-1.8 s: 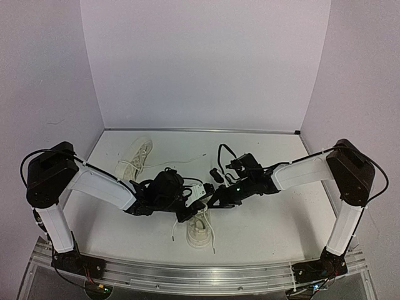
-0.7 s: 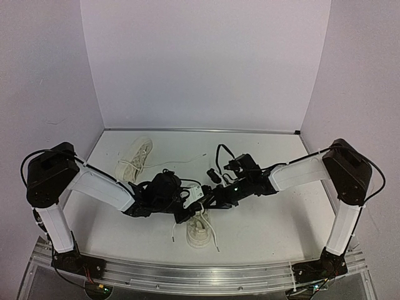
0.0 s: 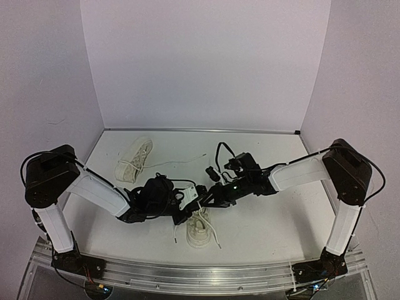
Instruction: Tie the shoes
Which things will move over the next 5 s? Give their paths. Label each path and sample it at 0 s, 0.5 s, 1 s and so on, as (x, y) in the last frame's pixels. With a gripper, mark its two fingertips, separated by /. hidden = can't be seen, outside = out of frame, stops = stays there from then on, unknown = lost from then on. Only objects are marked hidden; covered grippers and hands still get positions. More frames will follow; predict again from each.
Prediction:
left gripper: (200, 207)/(200, 207) (199, 205)/(199, 205) (198, 204)/(198, 204) (199, 204)/(199, 204) (200, 203)/(198, 200) (194, 196)/(189, 188) (194, 194)/(187, 182) (202, 197)/(193, 185) (202, 197)/(198, 191) (200, 197)/(199, 195) (194, 196)/(194, 196)
right gripper: (201, 206)/(199, 202) (200, 205)/(199, 201) (200, 204)/(200, 201) (201, 205)/(200, 202) (204, 207)/(203, 204) (205, 207)/(204, 203) (203, 209)/(202, 205) (201, 211)/(200, 208) (201, 211)/(201, 207) (203, 209)/(202, 207) (208, 209)/(208, 208)

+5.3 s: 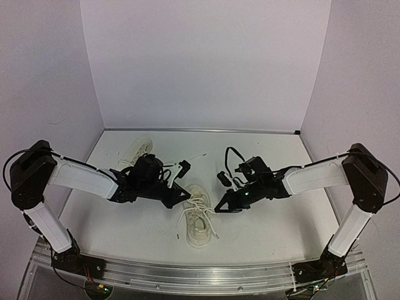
left gripper: (191, 196)/(191, 196) (191, 194)/(191, 193) (204, 208)/(204, 207) (212, 212)/(212, 211) (206, 206)/(202, 195) (194, 182)/(185, 171) (197, 190)/(189, 181) (200, 194)/(195, 188) (203, 197)/(200, 192) (206, 197)/(203, 192) (206, 197)/(205, 195)
right gripper: (214, 211)/(214, 210) (218, 209)/(218, 208) (198, 196)/(198, 195) (190, 198)/(190, 197) (197, 196)/(194, 190) (207, 190)/(206, 187) (211, 206)/(210, 204) (210, 211)/(209, 208) (208, 216)/(208, 214) (208, 219)/(208, 217) (208, 219)/(208, 218)

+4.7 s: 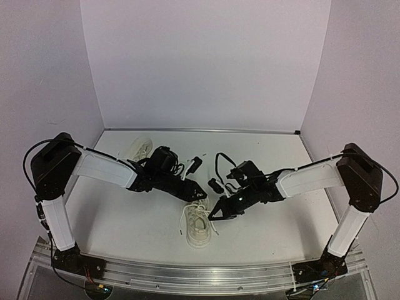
left gripper: (208, 196)/(205, 193) (205, 196)/(205, 196) (197, 190)/(197, 190) (191, 192)/(191, 191) (189, 190)/(189, 189) (189, 189)/(189, 188) (189, 188)/(189, 187) (189, 190)/(189, 189) (189, 192)/(188, 190) (189, 194)/(187, 190) (195, 188)/(194, 185)
right gripper: (208, 219)/(208, 217) (209, 219)/(208, 218) (214, 221)/(214, 220) (218, 225)/(217, 224) (205, 210)/(204, 209) (212, 208)/(211, 206) (219, 213)/(218, 210) (214, 224)/(213, 222) (217, 226)/(216, 225) (222, 230)/(221, 229) (221, 225)/(220, 222)

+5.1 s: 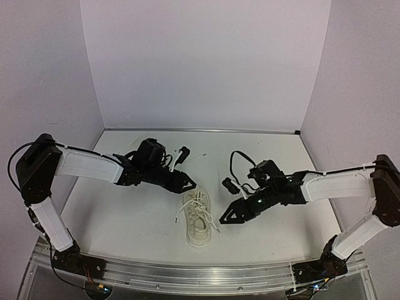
left gripper: (196, 187)/(195, 183) (201, 189)/(199, 186) (203, 191)/(202, 188) (205, 195)/(205, 193) (201, 192)/(201, 190) (197, 190)/(197, 190) (193, 190)/(193, 189) (192, 190)/(192, 190) (190, 191)/(190, 190) (187, 192)/(187, 192) (186, 192)/(186, 191)
right gripper: (221, 223)/(219, 221) (210, 226)/(209, 223) (205, 223)/(204, 220) (205, 223)/(204, 221) (207, 225)/(207, 224) (211, 226)/(210, 225) (213, 226)/(213, 225) (216, 226)/(216, 225) (218, 223)/(218, 222) (219, 221)/(219, 220) (221, 222)/(221, 220)

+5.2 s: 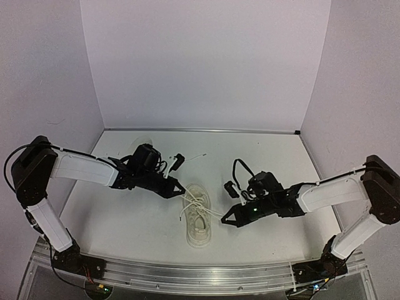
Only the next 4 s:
left gripper: (186, 192)/(186, 191) (179, 195)/(179, 194) (177, 207)/(177, 206) (182, 204)/(182, 204) (183, 198)/(183, 197) (179, 192)/(179, 192) (178, 191)/(178, 189) (167, 200)/(167, 198) (156, 209)/(156, 206)
right gripper: (221, 222)/(221, 221) (220, 209)/(220, 207) (218, 200)/(218, 200) (209, 215)/(209, 214) (210, 217)/(210, 216) (223, 204)/(223, 203) (218, 193)/(218, 191) (230, 201)/(230, 198) (242, 209)/(242, 206)

